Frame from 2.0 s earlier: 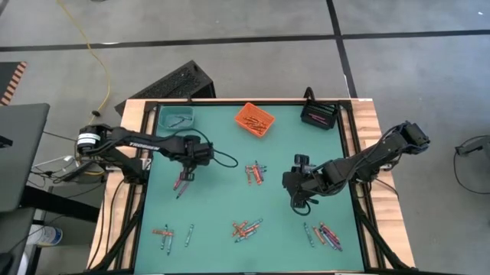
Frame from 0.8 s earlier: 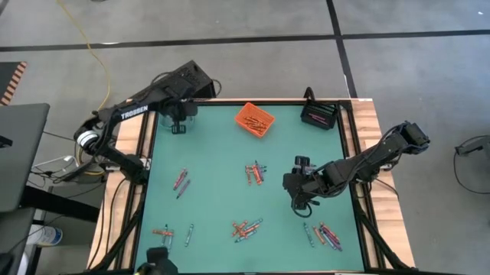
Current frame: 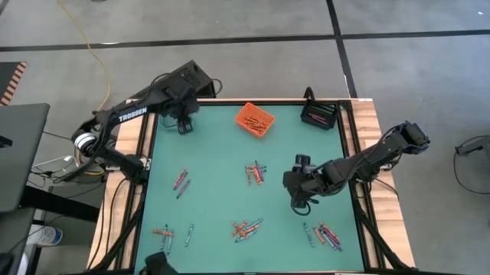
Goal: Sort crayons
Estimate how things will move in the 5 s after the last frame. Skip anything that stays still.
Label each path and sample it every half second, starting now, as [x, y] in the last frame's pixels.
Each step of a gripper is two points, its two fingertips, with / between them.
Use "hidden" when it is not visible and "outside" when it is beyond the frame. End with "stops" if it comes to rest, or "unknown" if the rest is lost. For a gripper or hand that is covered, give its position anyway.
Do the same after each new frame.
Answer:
robot's left gripper: [188, 113]/[190, 121] [214, 137]/[214, 146] [230, 174]/[228, 183] [234, 192]/[230, 202] stops
robot's right gripper: [287, 184]/[288, 175] [299, 173]/[301, 165] [306, 165]/[308, 158] [303, 163]/[304, 157] [301, 164]/[303, 159] [301, 165]/[302, 160] [301, 162]/[301, 162] [293, 152]/[293, 152] [297, 133]/[297, 133] [314, 115]/[314, 115] [321, 112]/[322, 111]

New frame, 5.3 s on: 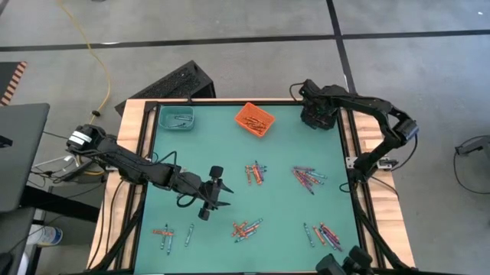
robot's left gripper: [234, 194]/[231, 204] [233, 192]/[231, 202] [232, 189]/[230, 199] [231, 189]/[229, 199] [207, 190]/[207, 200] [198, 211]/[198, 221] [202, 211]/[203, 221] [205, 210]/[207, 220] [224, 204]/[225, 214] [231, 200]/[230, 210] [231, 200]/[231, 210]
robot's right gripper: [319, 114]/[322, 110] [311, 120]/[314, 115] [291, 170]/[292, 164] [279, 221]/[276, 214] [272, 222]/[269, 215] [267, 212]/[264, 205] [261, 182]/[261, 175] [274, 177]/[275, 170] [295, 182]/[297, 176] [297, 171]/[299, 165] [307, 166]/[308, 161]

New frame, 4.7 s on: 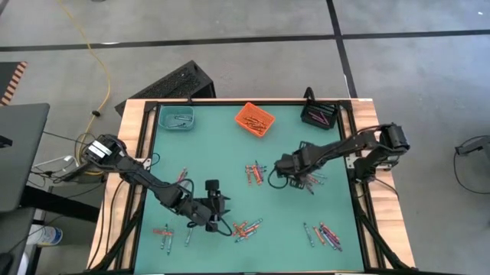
robot's left gripper: [231, 200]/[231, 210] [231, 200]/[231, 210] [231, 201]/[230, 211] [231, 202]/[230, 212] [231, 202]/[230, 212] [232, 199]/[231, 209] [232, 199]/[231, 209] [232, 199]/[231, 209] [229, 199]/[229, 209] [212, 210]/[212, 219] [195, 227]/[195, 237]
robot's right gripper: [300, 167]/[301, 161] [306, 168]/[307, 163] [304, 168]/[305, 163] [308, 168]/[309, 164] [307, 164]/[307, 164] [303, 133]/[303, 133] [318, 108]/[318, 108] [317, 111]/[320, 108] [310, 109]/[316, 104] [292, 123]/[296, 116] [278, 154]/[279, 145]

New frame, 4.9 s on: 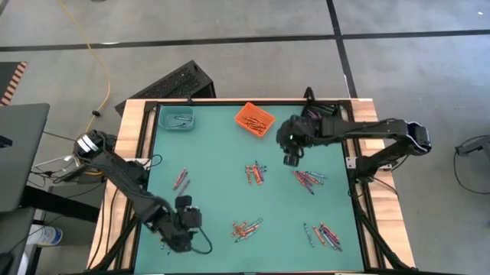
robot's left gripper: [198, 222]/[198, 233] [189, 233]/[192, 243] [188, 237]/[192, 246] [185, 234]/[191, 241] [190, 234]/[194, 239] [197, 232]/[197, 233] [196, 184]/[196, 184] [185, 133]/[185, 133] [182, 112]/[182, 112] [177, 112]/[177, 112] [174, 115]/[175, 118]
robot's right gripper: [281, 148]/[282, 139] [270, 172]/[270, 163] [267, 180]/[266, 171] [267, 181]/[266, 173] [268, 182]/[267, 173] [268, 182]/[267, 173] [270, 182]/[269, 173] [270, 183]/[269, 175] [273, 192]/[272, 183] [278, 197]/[278, 188] [279, 199]/[278, 190]

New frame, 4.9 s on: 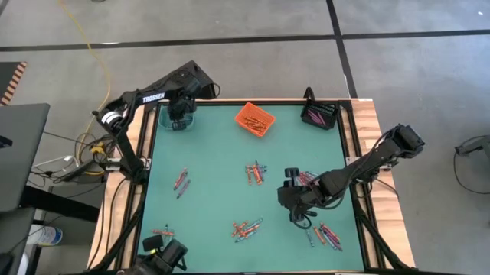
robot's left gripper: [175, 116]/[175, 117] [172, 111]/[174, 117] [176, 106]/[178, 112] [189, 113]/[190, 120] [198, 147]/[198, 154] [201, 180]/[201, 188] [214, 209]/[212, 217] [235, 220]/[231, 227] [239, 219]/[235, 225] [238, 221]/[235, 226] [236, 225]/[236, 225]
robot's right gripper: [279, 199]/[278, 190] [278, 198]/[278, 189] [278, 198]/[278, 189] [278, 198]/[278, 189] [277, 194]/[277, 185] [275, 187]/[275, 178] [275, 187]/[275, 179] [275, 192]/[275, 184] [277, 198]/[277, 189] stops

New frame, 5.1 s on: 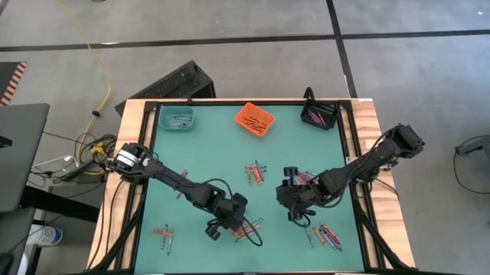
orange crayon: [240, 230] [239, 226] [247, 193] [247, 199] [253, 201] [255, 201] [254, 195] [253, 177] [255, 130] hidden hidden
robot's left gripper: [236, 225]/[236, 225] [236, 216]/[236, 216] [242, 188]/[242, 188] [243, 192]/[243, 192] [247, 192]/[247, 192] [251, 192]/[251, 192] [250, 190]/[250, 190] [231, 168]/[228, 178] [221, 190]/[219, 200] [228, 195]/[227, 206] [227, 198]/[225, 209]
robot's right gripper: [277, 198]/[277, 190] [276, 195]/[276, 186] [259, 197]/[258, 188] [252, 204]/[252, 195] [251, 211]/[250, 201] [250, 208]/[249, 203] [250, 203]/[249, 202] [246, 171]/[246, 171] [251, 121]/[251, 121] [251, 112]/[251, 111] [253, 119]/[254, 119]

